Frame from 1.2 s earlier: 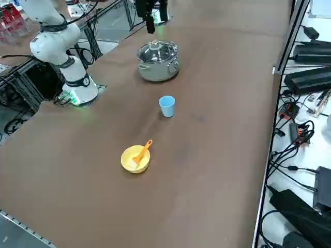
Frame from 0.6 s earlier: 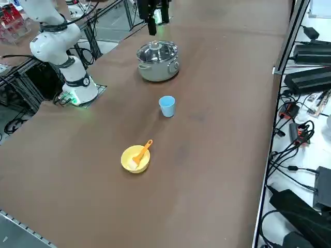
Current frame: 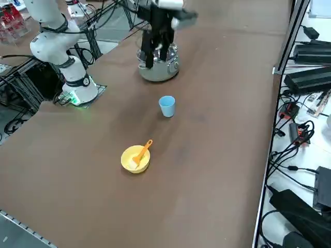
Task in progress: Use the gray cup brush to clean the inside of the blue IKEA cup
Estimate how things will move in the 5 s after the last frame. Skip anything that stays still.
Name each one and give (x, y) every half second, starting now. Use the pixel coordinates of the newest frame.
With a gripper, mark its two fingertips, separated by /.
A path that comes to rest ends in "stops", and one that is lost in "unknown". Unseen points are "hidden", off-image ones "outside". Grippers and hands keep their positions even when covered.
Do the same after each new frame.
gripper: (148, 68)/(162, 62) (153, 95)/(167, 93) (150, 116)/(163, 116) (147, 129)/(159, 131) (146, 135)/(157, 136) (147, 138)/(156, 139) (148, 141)/(156, 142) (149, 144)/(156, 145) (145, 146)/(152, 147) stops

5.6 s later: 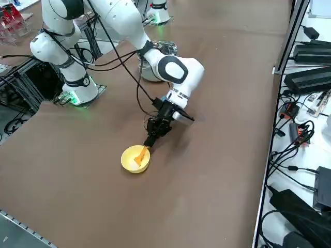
orange brush with white bristles: (141, 156) (145, 142) (148, 129) (160, 104) (172, 79) (169, 88) (169, 91) (168, 94) (168, 97) (168, 99) (169, 100)
gripper: (148, 146)/(148, 146) (149, 140)/(150, 141) (156, 115)/(157, 115) (171, 79)/(171, 79) (175, 68)/(175, 68) (172, 77)/(172, 77) (170, 80)/(171, 80) (171, 84)/(171, 84) (169, 88)/(169, 88) (166, 93)/(166, 93) (170, 94)/(170, 93)

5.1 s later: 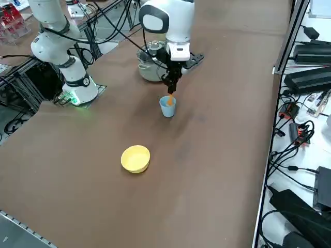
orange brush with white bristles: (170, 101) (167, 101) (165, 100) (163, 100) (167, 102) (171, 100) (172, 97) (166, 97) (164, 99) (166, 99) (171, 99)
gripper: (171, 92)/(172, 92) (173, 90)/(173, 89) (168, 88)/(168, 88) (165, 93)/(165, 93) (168, 96)/(168, 96) (174, 90)/(175, 90) (174, 88)/(175, 88) (168, 88)/(168, 88) (166, 90)/(166, 90) (166, 93)/(166, 93) (173, 91)/(173, 91)

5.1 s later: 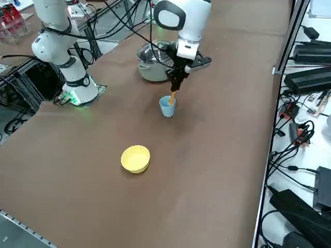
orange brush with white bristles: (172, 99) (169, 98) (167, 97) (165, 99) (165, 101) (168, 102) (170, 99) (171, 97) (167, 99) (163, 101) (169, 99)
gripper: (174, 90)/(175, 90) (175, 88)/(175, 88) (171, 87)/(171, 87) (168, 91)/(168, 91) (167, 94)/(167, 94) (172, 93)/(173, 93) (176, 89)/(176, 89) (174, 88)/(175, 88) (170, 89)/(170, 89) (167, 95)/(168, 95) (173, 92)/(173, 92)

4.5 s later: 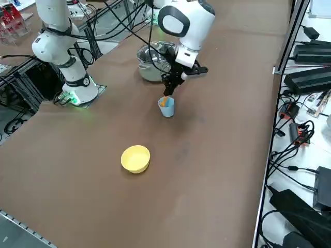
orange brush with white bristles: (163, 101) (169, 99) (174, 96) (176, 95) (169, 95) (162, 96) (154, 103) (144, 128) (139, 142) (137, 148) (136, 151)
gripper: (167, 95)/(168, 95) (173, 92)/(173, 92) (178, 90)/(178, 90) (181, 83)/(182, 83) (180, 80)/(180, 80) (173, 75)/(173, 75) (159, 91)/(160, 91) (150, 115)/(151, 115) (143, 131)/(144, 131) (142, 136)/(143, 136) (141, 141)/(142, 141)

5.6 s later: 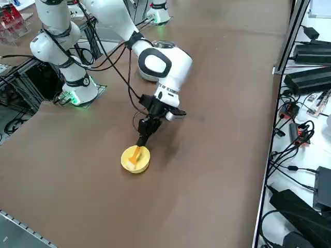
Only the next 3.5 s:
gripper: (140, 145)/(141, 145) (137, 147)/(144, 145) (135, 143)/(147, 141) (144, 135)/(154, 131) (156, 115)/(168, 110) (169, 84)/(182, 77) (165, 53)/(176, 41) (159, 34)/(171, 22)

